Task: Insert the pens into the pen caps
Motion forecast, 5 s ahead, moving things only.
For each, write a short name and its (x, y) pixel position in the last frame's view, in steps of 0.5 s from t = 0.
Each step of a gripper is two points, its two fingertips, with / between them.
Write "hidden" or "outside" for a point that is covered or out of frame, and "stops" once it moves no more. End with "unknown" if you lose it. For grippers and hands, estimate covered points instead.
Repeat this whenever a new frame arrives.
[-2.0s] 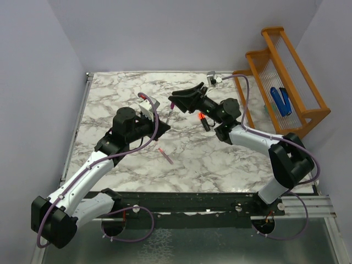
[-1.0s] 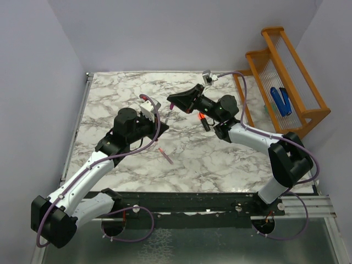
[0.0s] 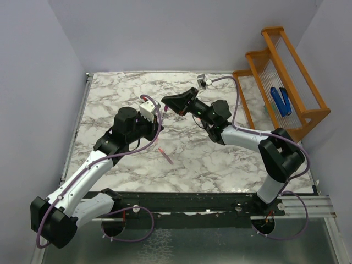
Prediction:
white pen with purple cap: (163, 117) (161, 117) (160, 117) (159, 117) (158, 118) (157, 111) (156, 112) (151, 127) (146, 136) (143, 140) (143, 140)
robot's left gripper: (163, 126)/(163, 126) (160, 126)/(160, 127) (158, 125)/(159, 126) (158, 125)/(158, 125) (156, 126)/(157, 126) (155, 127)/(156, 127) (155, 121)/(155, 121) (149, 137)/(149, 137) (143, 143)/(143, 143) (137, 144)/(148, 142) (130, 121)/(144, 119)
robot's right gripper: (161, 101)/(162, 100) (159, 102)/(159, 102) (158, 102)/(159, 102) (158, 102)/(158, 101) (157, 103)/(157, 102) (153, 102)/(154, 101) (174, 86)/(183, 83) (188, 95)/(199, 95) (175, 126)/(184, 120) (168, 149)/(174, 143) (160, 154)/(164, 150)

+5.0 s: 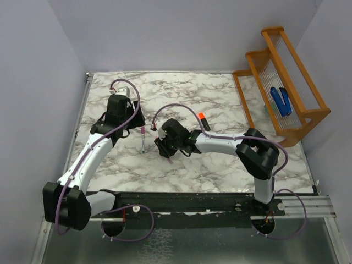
pink pen with red tip: (166, 156) (166, 156) (164, 141) (163, 125) (162, 107) (160, 110) (159, 111) (149, 113) (135, 119) (130, 119) (130, 120)
robot's left gripper: (130, 121)/(144, 118) (123, 121)/(137, 119) (118, 124)/(132, 121) (133, 124)/(145, 124) (150, 118)/(159, 124) (159, 118)/(167, 123) (164, 116)/(165, 116) (153, 118)/(153, 118) (137, 124)/(137, 124) (134, 124)/(134, 124) (133, 124)/(133, 124)
robot's right gripper: (160, 154)/(164, 150) (160, 154)/(162, 151) (159, 150)/(160, 149) (158, 120)/(159, 119) (160, 98)/(161, 98) (156, 102)/(157, 101) (156, 103)/(157, 102) (163, 97)/(172, 95) (159, 105)/(164, 105) (158, 132)/(163, 132) (151, 141)/(156, 141)

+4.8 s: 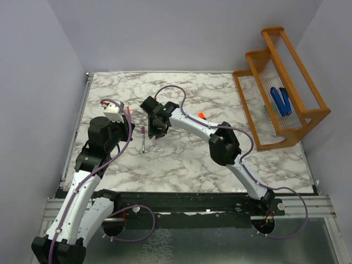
translucent pink pen cap: (156, 140) (155, 141) (156, 141) hidden hidden (173, 149) (183, 148) hidden (189, 144) stops
robot's right gripper: (151, 138)/(156, 138) (152, 141)/(157, 141) (154, 140)/(158, 140) (158, 141)/(158, 141) (169, 149)/(169, 149) (176, 149)/(176, 149) (187, 148)/(187, 146) (191, 144)/(192, 139) (187, 125)/(190, 118) (167, 102)/(185, 103) (187, 113)/(192, 129)

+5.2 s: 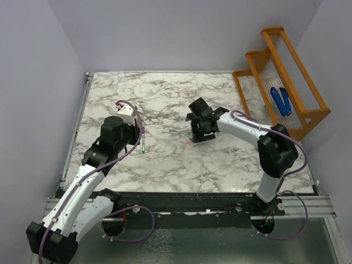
translucent pink pen cap: (189, 144) (190, 144) (197, 134) (201, 129) stops
robot's right gripper: (188, 122)/(191, 138) (188, 133)/(190, 144) (191, 131)/(192, 144) (215, 109)/(215, 122) (207, 123)/(208, 130) (202, 124)/(203, 129) (202, 125)/(202, 130) (202, 124)/(203, 131) (203, 126)/(204, 132) stops

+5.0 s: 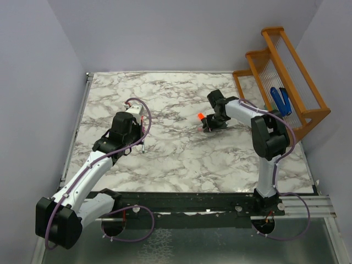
pink pen with red tip: (142, 128) (141, 127) (141, 127) (141, 127) (154, 126) (165, 128) stops
translucent pink pen cap: (200, 129) (199, 125) (198, 121) (200, 112) (190, 102) (174, 111) (168, 114) (168, 114) (169, 111) (168, 114) (167, 118)
robot's left gripper: (142, 134)/(143, 134) (142, 134)/(143, 134) (141, 133)/(141, 133) (142, 133)/(142, 133) (159, 132)/(160, 132) (166, 135)/(167, 136) stops
robot's right gripper: (205, 128)/(206, 131) (205, 129)/(206, 131) (203, 125)/(204, 126) (204, 107)/(205, 108) (193, 93)/(194, 93) (175, 104)/(176, 103) (168, 109)/(169, 109) (168, 108)/(169, 107) (169, 105)/(170, 104) (169, 107)/(169, 107) (166, 114)/(167, 113)

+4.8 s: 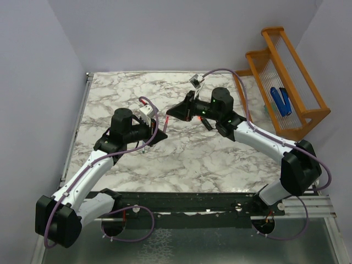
pink pen with red tip: (165, 128) (164, 129) (164, 128) (164, 128) (164, 128) (161, 129) (160, 130) (160, 129) (158, 129) (156, 129) (153, 128)
translucent pink pen cap: (167, 117) (167, 120) (168, 117) (168, 114) (166, 118) (164, 120) (163, 121) (161, 120) (160, 120) (159, 120) (155, 120)
robot's left gripper: (167, 135)/(167, 135) (166, 136)/(166, 136) (166, 135)/(167, 135) (166, 135)/(167, 135) (166, 135)/(166, 135) (163, 136)/(164, 136) (162, 136)/(163, 136) (162, 136)/(162, 136) (161, 136)/(162, 136) (159, 137)/(159, 137) (156, 134)/(156, 134)
robot's right gripper: (167, 112)/(168, 111) (166, 115)/(167, 114) (170, 107)/(171, 106) (168, 109)/(169, 108) (166, 113)/(167, 112) (163, 116)/(164, 115) (162, 118)/(163, 117) (159, 120)/(159, 119) (157, 121)/(158, 120) stops

